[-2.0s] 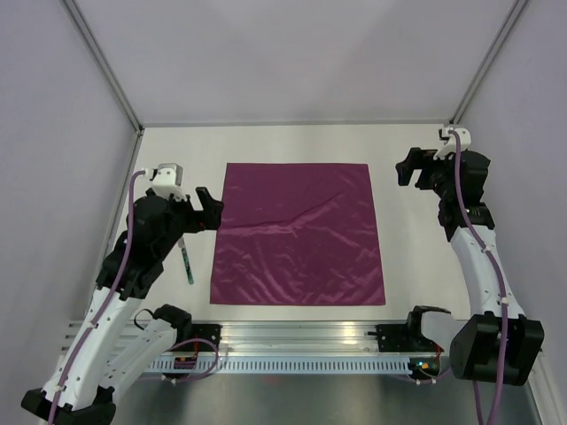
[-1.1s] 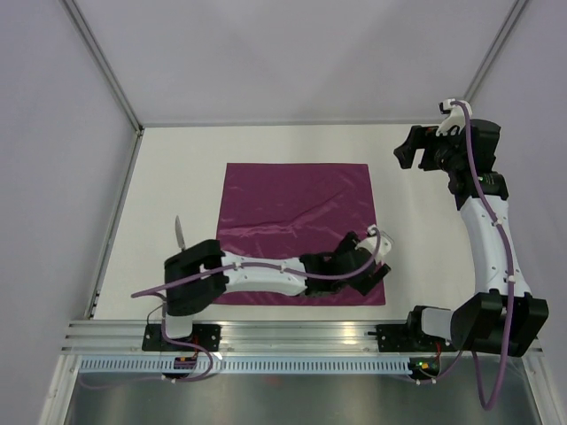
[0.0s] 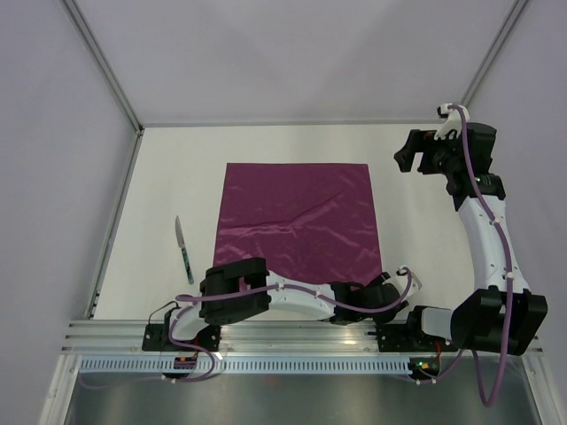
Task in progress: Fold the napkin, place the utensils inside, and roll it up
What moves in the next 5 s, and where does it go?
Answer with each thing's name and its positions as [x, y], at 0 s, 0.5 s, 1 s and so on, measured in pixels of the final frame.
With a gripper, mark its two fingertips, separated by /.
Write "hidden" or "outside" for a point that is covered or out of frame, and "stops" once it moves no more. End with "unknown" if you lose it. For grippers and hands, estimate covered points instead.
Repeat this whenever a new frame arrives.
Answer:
purple cloth napkin: [298, 234] [299, 235] [300, 236] [301, 238] [296, 233] [286, 223] [282, 221] [280, 220] [278, 218] stops
robot's left gripper: [381, 294]/[391, 308] [383, 298]/[387, 304] [385, 299]/[385, 299] [393, 272]/[393, 272] [338, 209]/[338, 209] [289, 181]/[289, 181] [269, 172]/[269, 172] [257, 170]/[257, 170] [249, 166]/[249, 166] [246, 164]/[246, 164] [243, 165]/[243, 165]
robot's right gripper: [397, 155]/[426, 153] [397, 157]/[426, 155] [398, 158]/[426, 156] [398, 158]/[426, 157] [394, 161]/[421, 160] [387, 170]/[412, 169] [384, 175]/[408, 174] stops

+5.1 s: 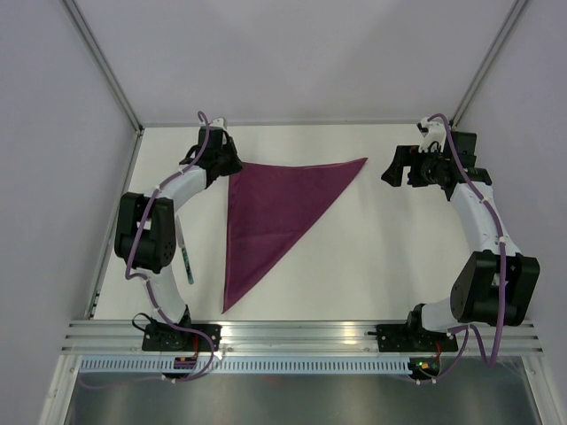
knife with green handle: [184, 250] [184, 250] [184, 250] [184, 250] [184, 250] [184, 250] [184, 250] [185, 248] [187, 237] [212, 202] [270, 176]
robot's left gripper: [242, 165]/[242, 165] [241, 162]/[241, 162] [242, 167]/[242, 167] [240, 169]/[240, 168] [224, 173]/[242, 165] [189, 203]/[206, 188] [179, 262]/[193, 244] [180, 262]/[188, 250] [186, 240]/[186, 239] [195, 196]/[196, 196] [289, 189]/[289, 189]
robot's right gripper: [384, 176]/[408, 174] [384, 176]/[408, 174] [384, 176]/[408, 174] [384, 176]/[408, 174] [384, 176]/[408, 174] [381, 179]/[404, 176] [375, 184]/[396, 180] [374, 187]/[394, 183] [374, 187]/[394, 184] [374, 188]/[395, 185] [377, 186]/[398, 181]

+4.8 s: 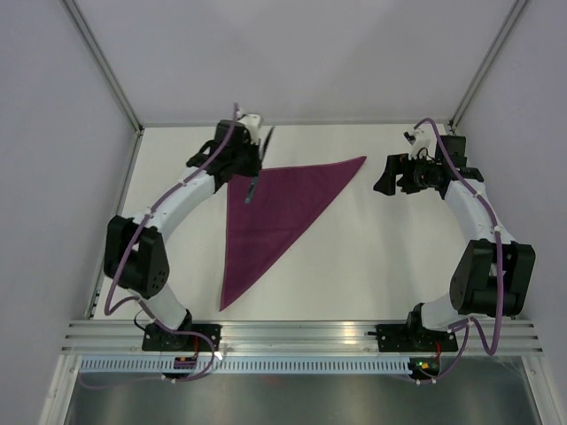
knife with green handle: [260, 165] [294, 201] [305, 216] [304, 221] stops
robot's left gripper: [259, 166]/[259, 166] [298, 210]/[298, 210] [305, 217]/[305, 217] [303, 221]/[303, 221] [303, 225]/[303, 225] [304, 225]/[304, 225] [302, 224]/[306, 226] [301, 219]/[312, 226] [267, 169]/[285, 171] [191, 141]/[215, 137] [188, 161]/[212, 156]
robot's right gripper: [375, 187]/[397, 183] [377, 184]/[399, 179] [377, 185]/[399, 180] [376, 187]/[398, 182] [377, 187]/[398, 182] [377, 187]/[398, 182] [377, 187]/[398, 182] [377, 187]/[398, 182] [357, 192]/[377, 182] [263, 269]/[267, 241] [237, 311]/[234, 286]

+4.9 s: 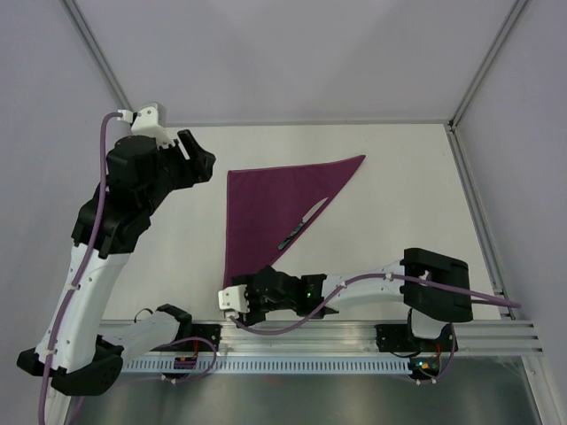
purple cloth napkin: [276, 215] [276, 215] [276, 215] [276, 215] [275, 216] [275, 214] [279, 207] [285, 201] stops
robot's left gripper: [189, 160]/[213, 156] [189, 162]/[213, 158] [190, 165]/[214, 160] [191, 167]/[215, 162] [193, 167]/[217, 163] [194, 165]/[218, 160] [203, 162]/[226, 157] [210, 158]/[232, 154] [213, 156]/[235, 152] [218, 159]/[239, 155] [220, 159]/[241, 155]
robot's right gripper: [238, 311]/[235, 285] [230, 326]/[226, 305] [222, 317]/[220, 301] [221, 309]/[220, 304] [217, 303]/[217, 303] [213, 273]/[213, 273] [255, 212]/[255, 212] [303, 189]/[303, 189] [314, 190]/[314, 190] [320, 194]/[320, 194] [324, 200]/[324, 200]

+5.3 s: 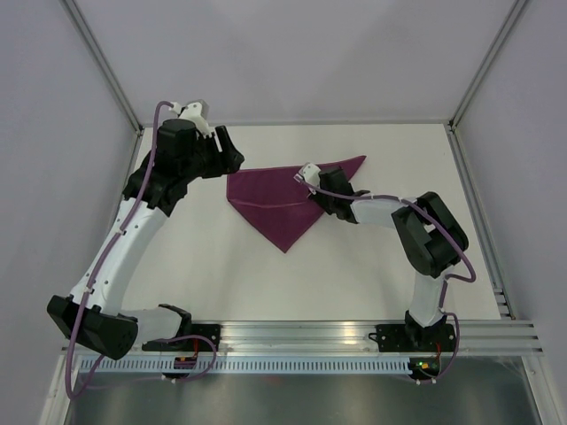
purple cloth napkin: [288, 197] [288, 197] [288, 197] [288, 197] [288, 197] [287, 197] [286, 197] [282, 199] [278, 202] [276, 204] [276, 206]
robot's left gripper: [221, 160]/[242, 157] [224, 163]/[245, 160] [231, 175]/[251, 172] stops
robot's right gripper: [326, 199]/[327, 198] [327, 166]/[342, 157] [363, 162]/[377, 164] [358, 158]/[370, 164] [357, 158]/[363, 162] [357, 162]/[357, 162] [349, 143]/[349, 143] [312, 172]/[312, 172] [292, 212]/[292, 212] [290, 226]/[290, 226] [287, 234]/[288, 232]

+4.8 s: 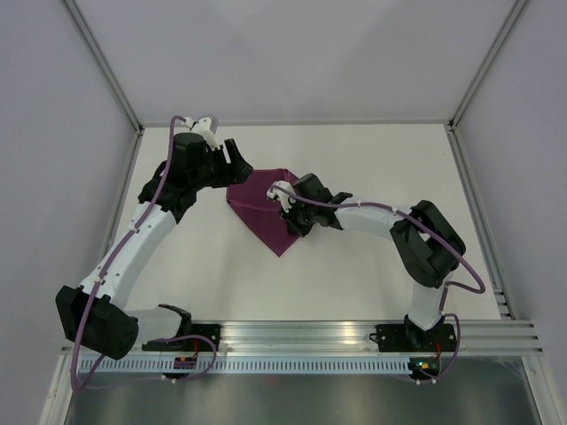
robot's left gripper: [231, 171]/[251, 168] [232, 171]/[252, 167] [231, 170]/[252, 167] [232, 171]/[252, 167] [231, 169]/[253, 166] [263, 180]/[288, 188] [301, 222]/[317, 240] [302, 220]/[317, 237] [299, 222]/[310, 235] [299, 223]/[305, 230] [301, 221]/[304, 224]
robot's right gripper: [289, 230]/[289, 230] [281, 233]/[285, 225] [278, 234]/[281, 229] [280, 239]/[282, 236] [273, 222]/[275, 218] [346, 154]/[350, 153] [361, 164]/[365, 164] [371, 163]/[375, 164] stops

